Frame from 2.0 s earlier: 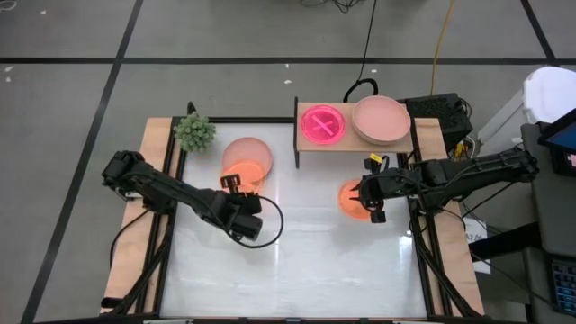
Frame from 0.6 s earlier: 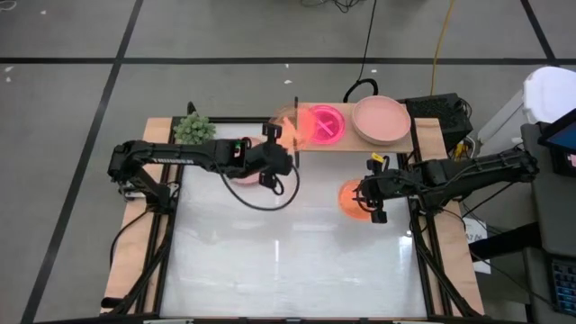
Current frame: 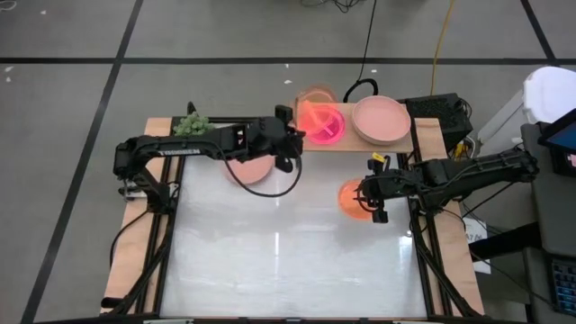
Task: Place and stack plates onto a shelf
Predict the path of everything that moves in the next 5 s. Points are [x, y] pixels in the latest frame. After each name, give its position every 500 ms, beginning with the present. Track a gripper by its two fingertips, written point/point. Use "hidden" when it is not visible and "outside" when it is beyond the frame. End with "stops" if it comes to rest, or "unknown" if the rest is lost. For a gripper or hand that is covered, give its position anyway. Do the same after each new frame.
translucent orange plate: [316, 109] [322, 109] [323, 112] [324, 114] [324, 115] [322, 121] stops
robot's left gripper: [304, 132]/[304, 132] [315, 131]/[315, 131] [318, 133]/[318, 133] [317, 134]/[317, 135] [317, 135]/[317, 135] [318, 134]/[318, 136] [317, 132]/[318, 136] [318, 131]/[320, 139] [298, 136]/[300, 144] [279, 147]/[281, 154] [260, 166]/[263, 173]

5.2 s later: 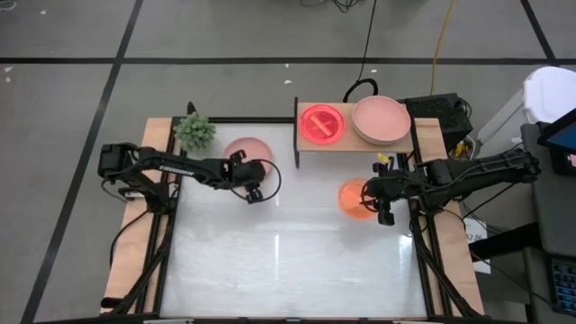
pale pink plate: [248, 160] [249, 159] [259, 160] [256, 162] [254, 164] [254, 165] [250, 163] [252, 169] [266, 190] [278, 208] [283, 218]
robot's left gripper: [257, 171]/[260, 178] [249, 177]/[251, 184] [250, 177]/[252, 183] [251, 180]/[253, 187] [253, 178]/[254, 185] [250, 182]/[251, 188] [246, 183]/[246, 187] [249, 191]/[249, 192] [260, 213]/[259, 214] [259, 229]/[259, 229] [262, 236]/[262, 237]
robot's right gripper: [360, 203]/[359, 197] [360, 203]/[359, 197] [360, 203]/[359, 197] [360, 203]/[359, 197] [359, 203]/[359, 197] [359, 203]/[359, 197] [359, 203]/[359, 197] [355, 202]/[355, 196] [339, 211]/[338, 205] [319, 231]/[316, 223] [308, 235]/[304, 228]

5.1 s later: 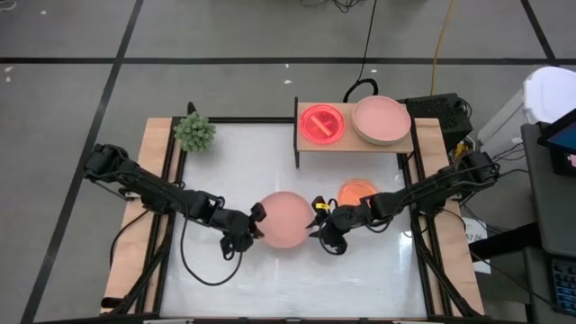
pale pink plate: [284, 220] [288, 216] [291, 211] [306, 200] [321, 174] [336, 146] [356, 118] [373, 97] [379, 105] [381, 111] [381, 115]
robot's left gripper: [262, 236]/[262, 237] [268, 233]/[267, 234] [283, 223]/[279, 234] [282, 194]/[284, 211] [274, 197]/[278, 213] stops
robot's right gripper: [308, 234]/[305, 228] [309, 235]/[309, 235] [308, 231]/[308, 231] [323, 222]/[323, 222] [332, 199]/[332, 199] [342, 171]/[342, 171] [358, 133]/[358, 133] [370, 127]/[370, 127] [377, 128]/[377, 128] [376, 134]/[376, 134] [377, 138]/[378, 137]

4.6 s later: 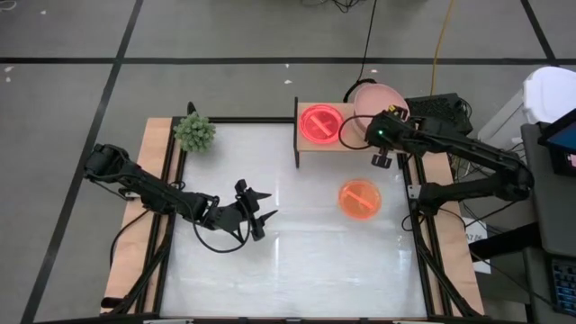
robot's right gripper: [376, 135]/[376, 134] [377, 138]/[378, 137] [378, 139]/[379, 137] [377, 141]/[379, 135] [373, 151]/[375, 144] [366, 185]/[367, 177] [365, 217]/[365, 210] [365, 223]/[365, 216] [367, 222]/[367, 218] [364, 218]/[364, 218] [353, 219]/[353, 219]

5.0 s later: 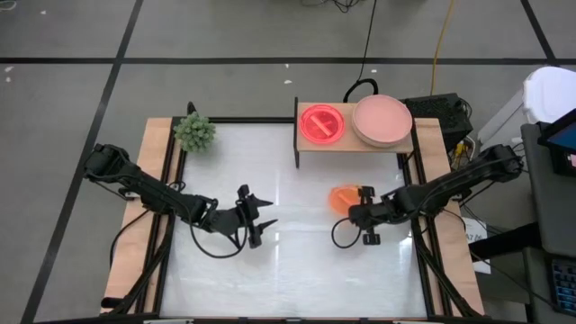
translucent orange plate: [348, 202] [337, 189] [328, 165] [323, 133] [320, 123] stops
robot's left gripper: [274, 204]/[278, 220] [273, 206]/[277, 223] [274, 206]/[277, 223] [274, 206]/[277, 223] [274, 206]/[278, 222] [274, 206]/[278, 222] [273, 206]/[277, 222] [276, 205]/[280, 222] [281, 210]/[283, 224] [282, 208]/[282, 209] [278, 201]/[278, 201]
robot's right gripper: [353, 219]/[353, 219] [344, 206]/[344, 206] [336, 185]/[336, 185] [332, 157]/[332, 157] [328, 139]/[328, 139] [326, 137]/[326, 137] [325, 137]/[325, 136] [326, 144]/[326, 135] [332, 167]/[332, 160] [339, 173]/[339, 173] [341, 182]/[341, 182]

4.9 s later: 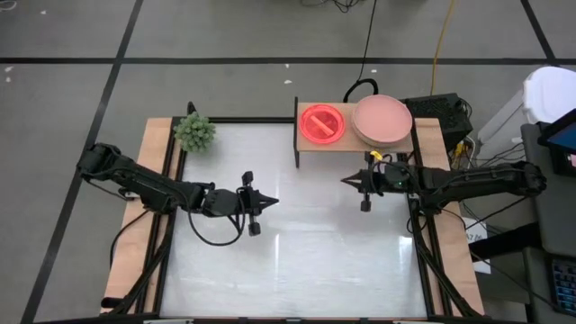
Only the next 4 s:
robot's left gripper: [279, 201]/[279, 201] [270, 200]/[270, 200] [245, 195]/[245, 195] [237, 195]/[237, 195] [237, 195]/[237, 195] [237, 197]/[237, 197] [233, 195]/[233, 195] [228, 194]/[228, 194] [222, 192]/[222, 192]
robot's right gripper: [340, 180]/[340, 180] [344, 187]/[344, 187] [348, 189]/[348, 189] [352, 188]/[352, 188] [356, 192]/[356, 192] [355, 194]/[355, 194] [358, 192]/[358, 192] stops

